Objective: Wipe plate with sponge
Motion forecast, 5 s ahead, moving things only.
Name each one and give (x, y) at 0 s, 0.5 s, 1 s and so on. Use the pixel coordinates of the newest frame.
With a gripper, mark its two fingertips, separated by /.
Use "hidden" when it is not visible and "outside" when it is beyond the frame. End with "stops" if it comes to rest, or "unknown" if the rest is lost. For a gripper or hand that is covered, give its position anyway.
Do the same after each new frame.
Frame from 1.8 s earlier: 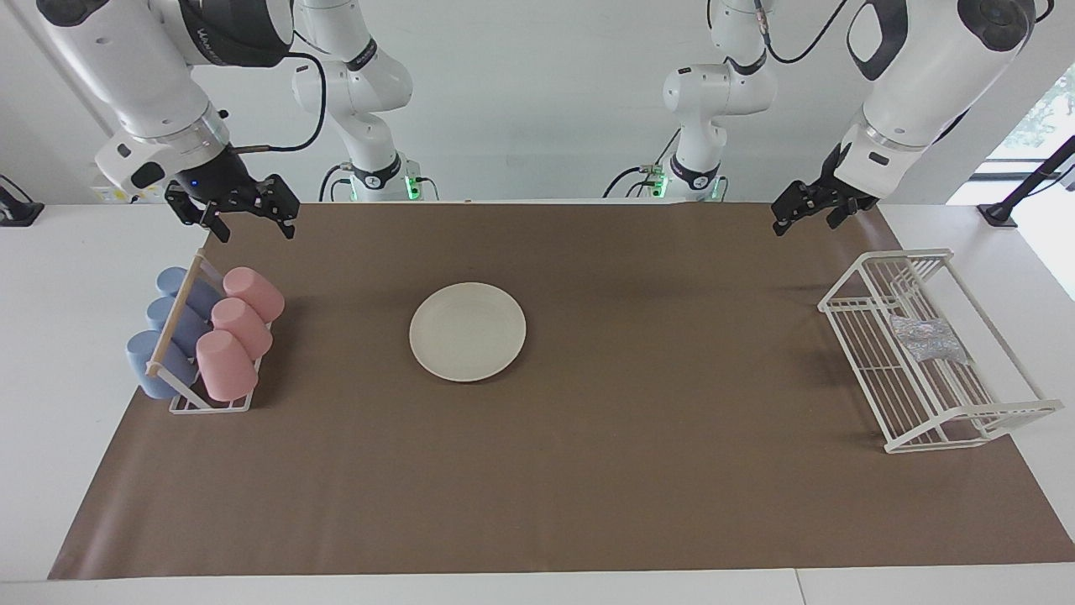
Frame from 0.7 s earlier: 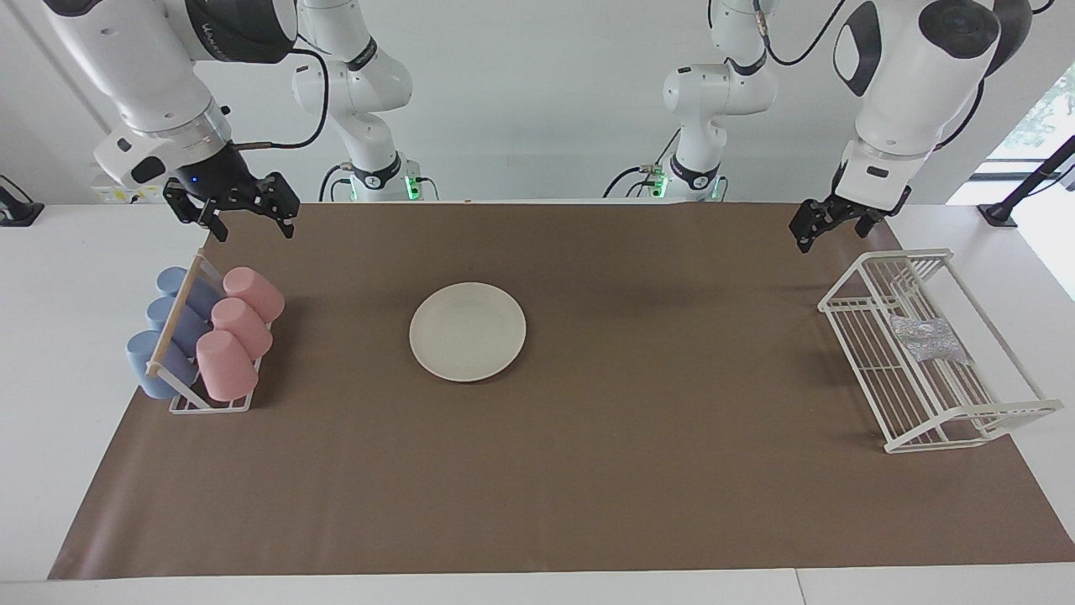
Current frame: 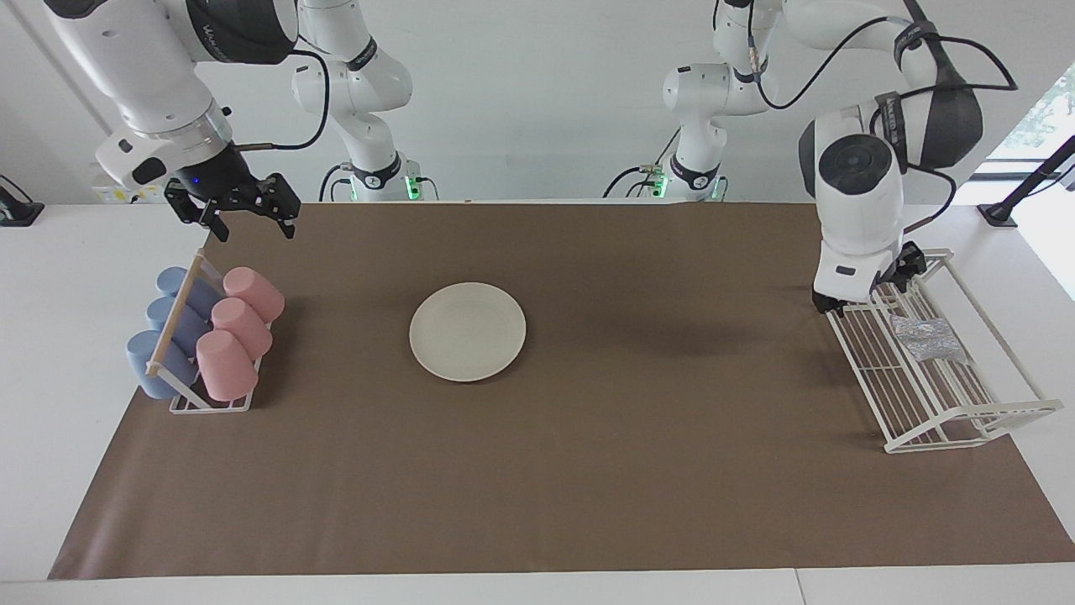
silver mesh sponge: (929, 339) (929, 339) (923, 338) (918, 337) (885, 332) (765, 310) (683, 283) (592, 234) (579, 227) (571, 222) (569, 222)
robot's left gripper: (864, 341)/(920, 316) (891, 348)/(944, 322) (911, 344)/(925, 338) (915, 343)/(917, 341) (879, 322)/(881, 321) (765, 311)/(766, 311) (680, 270)/(681, 271) (611, 230)/(611, 231) (597, 220)/(597, 221) stops
robot's right gripper: (240, 236)/(301, 235) (248, 235)/(309, 235) (252, 235)/(312, 235) (258, 232)/(319, 234) (272, 221)/(332, 226) (316, 203)/(364, 223) (338, 200)/(377, 226) (414, 194)/(439, 227) (493, 188)/(516, 224) (524, 189)/(546, 225) (549, 200)/(567, 236)

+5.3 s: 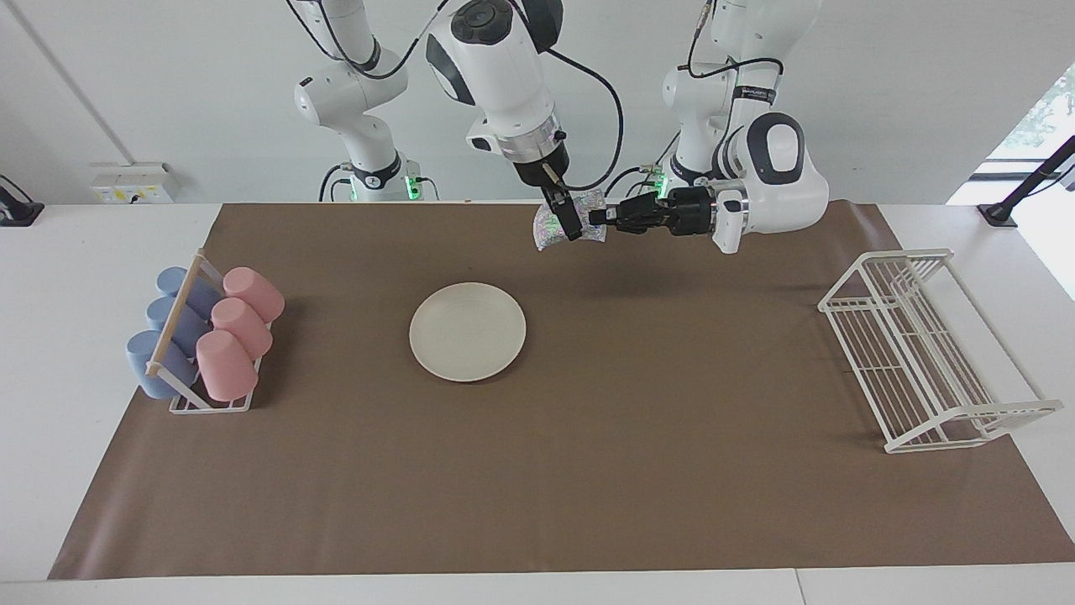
silver mesh sponge: (569, 222) (570, 224) (571, 226) (548, 253) (507, 299) (499, 313) (488, 322) (464, 334) (482, 324) (489, 323) (461, 338)
robot's left gripper: (592, 217)/(592, 218) (589, 216)/(589, 217) (592, 209)/(590, 216) (603, 206)/(601, 226) (618, 237)/(634, 252) (655, 251)/(683, 264) (671, 255)/(701, 267) stops
robot's right gripper: (560, 202)/(577, 238) (569, 221)/(574, 230) (572, 223)/(574, 227) (539, 276)/(541, 279) (495, 308)/(497, 311) (495, 316)/(497, 319) (487, 321)/(489, 324) (455, 334)/(458, 337) (477, 326)/(480, 329) (491, 323)/(494, 326) (446, 342)/(448, 345)

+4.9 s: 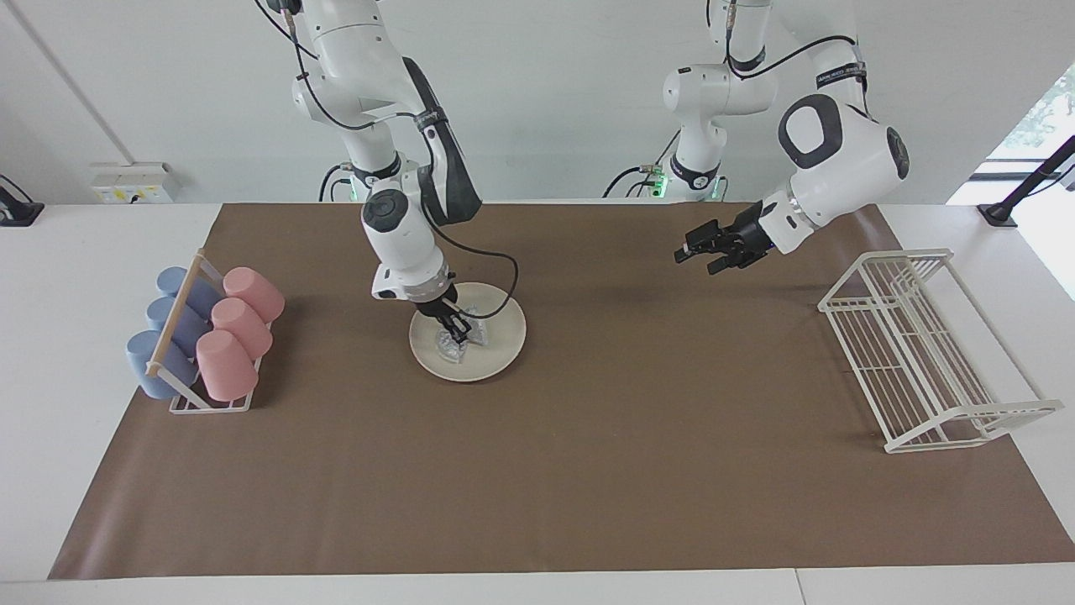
silver mesh sponge: (462, 338) (456, 340) (494, 321) (511, 315) (529, 273) (533, 208) (544, 193) (560, 195) stops
robot's left gripper: (677, 259)/(707, 271) (677, 259)/(707, 271) (677, 259)/(708, 271) (677, 259)/(707, 270) (654, 240)/(674, 263) (622, 213)/(625, 242) (611, 191)/(611, 220) (591, 166)/(595, 194) (586, 169)/(590, 194) (611, 172)/(613, 195) (602, 170)/(605, 192)
robot's right gripper: (451, 341)/(454, 343) (452, 340)/(455, 343) (490, 324)/(492, 327) (511, 316)/(513, 320) (529, 268)/(531, 272) (523, 204)/(526, 208) (543, 189)/(547, 192) (560, 193)/(563, 197) stops

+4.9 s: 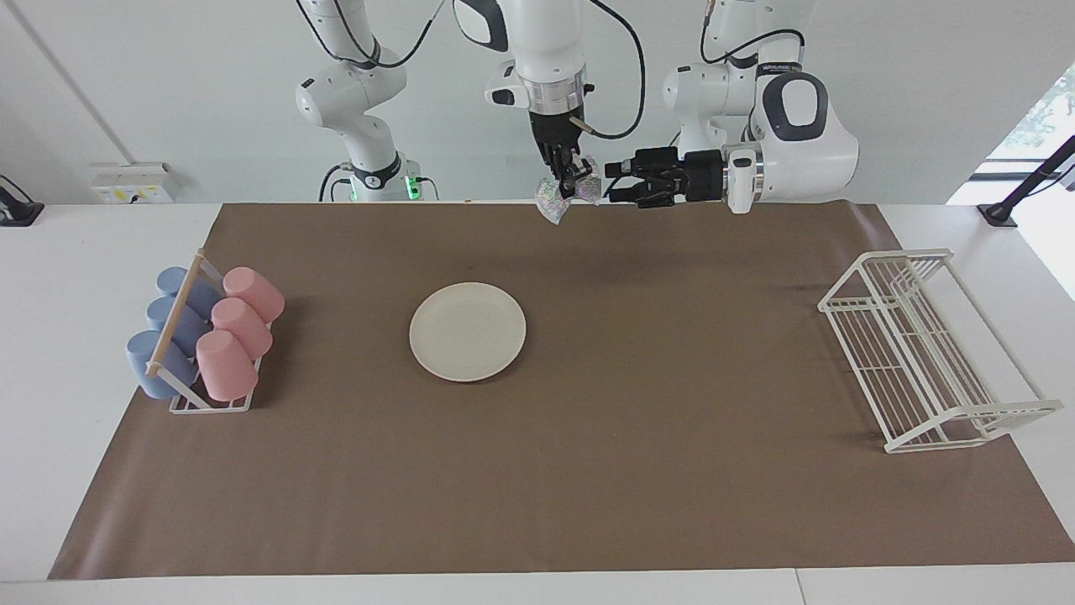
silver mesh sponge: (568, 195) (568, 195) (568, 195) (568, 195) (567, 195) (578, 208) (652, 252) (715, 274) (805, 271) (893, 293) (923, 310)
robot's left gripper: (605, 169)/(608, 193) (592, 175)/(595, 188) (591, 182)/(592, 183) (592, 182)/(592, 183) (594, 183)/(594, 184) (610, 210)/(611, 211) (667, 249)/(668, 249) (732, 262)/(733, 262) (800, 261)/(802, 260) (878, 294)/(879, 293) (904, 316)/(906, 315)
robot's right gripper: (565, 193)/(568, 196) (565, 193)/(568, 196) (565, 193)/(568, 196) (564, 192)/(568, 197) (548, 182)/(576, 206) (477, 198)/(524, 216) (326, 224)/(382, 229) (299, 223)/(356, 224) (280, 225)/(338, 225) (259, 227)/(317, 225) (255, 225)/(314, 224)

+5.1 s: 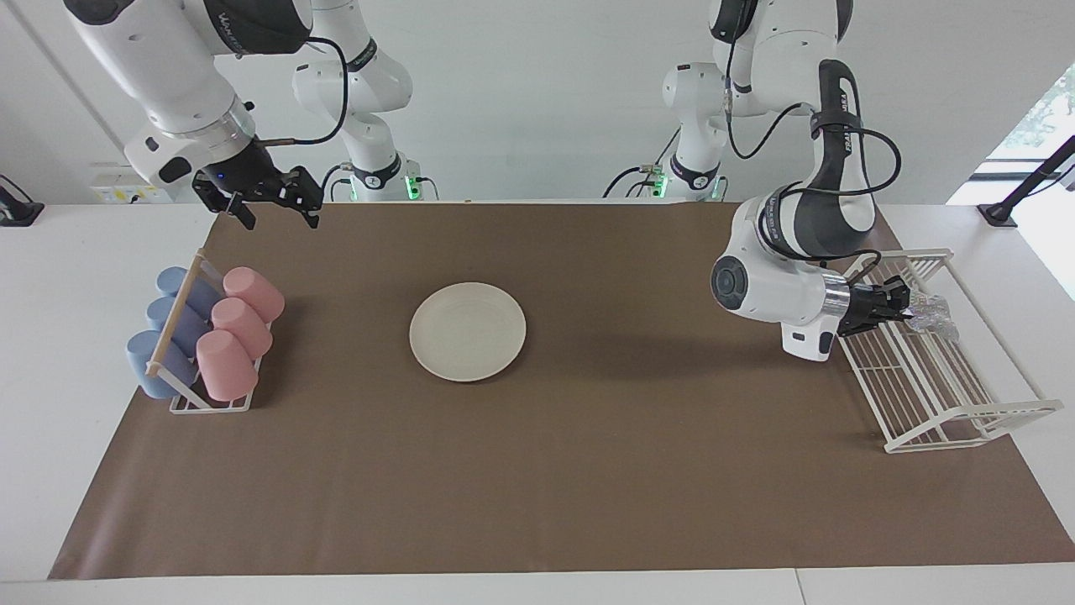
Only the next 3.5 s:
robot's left gripper: (900, 317)/(901, 316) (892, 325)/(894, 324) (880, 335)/(903, 318) (857, 343)/(903, 309) (840, 312)/(890, 281) (823, 247)/(874, 232) (789, 232)/(841, 223) (788, 231)/(837, 221)
robot's right gripper: (255, 227)/(314, 226) (244, 227)/(303, 228) (245, 227)/(304, 228) (234, 225)/(295, 227) (233, 228)/(295, 230) (235, 228)/(297, 230) stops

